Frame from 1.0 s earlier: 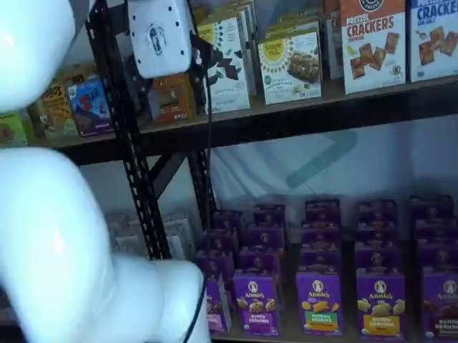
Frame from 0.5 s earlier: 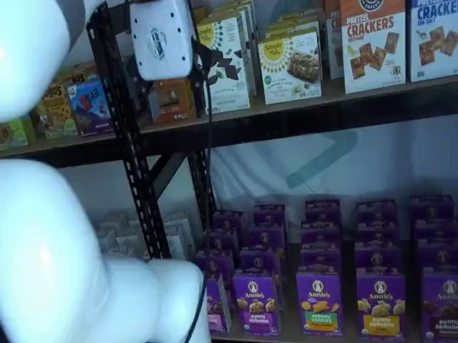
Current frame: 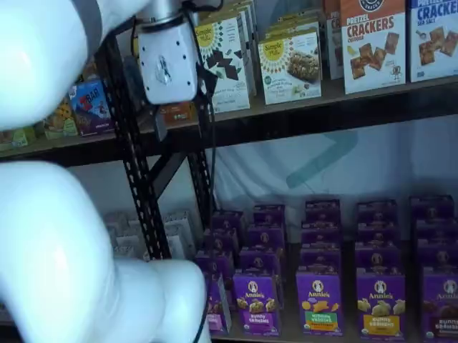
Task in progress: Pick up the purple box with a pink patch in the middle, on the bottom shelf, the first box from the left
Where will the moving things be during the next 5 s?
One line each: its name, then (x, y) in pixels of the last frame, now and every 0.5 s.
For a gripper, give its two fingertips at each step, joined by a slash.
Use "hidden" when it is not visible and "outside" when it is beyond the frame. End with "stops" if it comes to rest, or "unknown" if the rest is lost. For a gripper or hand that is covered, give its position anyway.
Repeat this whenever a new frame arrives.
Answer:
gripper: (163, 135)/(203, 132) (169, 162)/(206, 163) (176, 186)/(212, 187) (179, 207)/(213, 210) (185, 232)/(218, 235) (186, 253)/(218, 256) (185, 267)/(216, 270) (184, 276)/(214, 278) (185, 280)/(214, 282) (184, 286)/(213, 288) (185, 289)/(213, 292)

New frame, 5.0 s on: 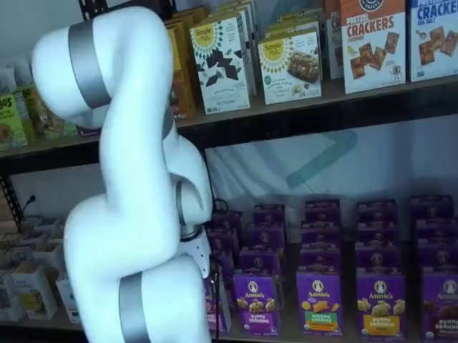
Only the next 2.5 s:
gripper: (185, 289)/(213, 292) (188, 288)/(216, 291) (191, 280)/(217, 283) (192, 274)/(217, 275) stops

